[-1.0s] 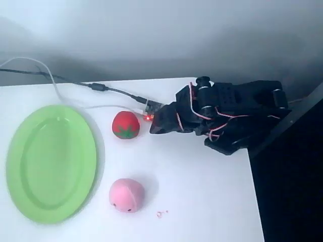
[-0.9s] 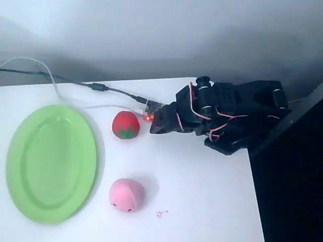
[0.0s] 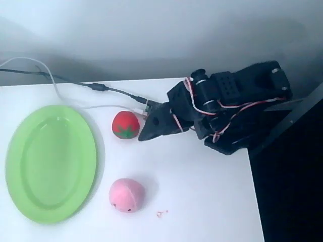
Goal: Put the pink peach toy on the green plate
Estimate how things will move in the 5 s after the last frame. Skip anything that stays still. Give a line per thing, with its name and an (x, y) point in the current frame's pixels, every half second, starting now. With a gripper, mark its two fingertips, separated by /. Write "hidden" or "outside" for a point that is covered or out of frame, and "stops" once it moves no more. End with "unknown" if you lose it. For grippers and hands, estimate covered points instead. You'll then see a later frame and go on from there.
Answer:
pink peach toy: (127, 196) (126, 194) (124, 192) (108, 179) (55, 138) (44, 160) (45, 165) (47, 167) (49, 163) stops
black robot gripper: (139, 140)/(143, 140) (125, 181)/(131, 180) (121, 194)/(131, 187) (102, 194)/(116, 182) (41, 150)/(60, 143) (29, 168)/(52, 159) (47, 123)/(61, 121) (88, 106)/(95, 108) (148, 134)/(152, 133) (149, 138)/(153, 136) (150, 133)/(153, 133)

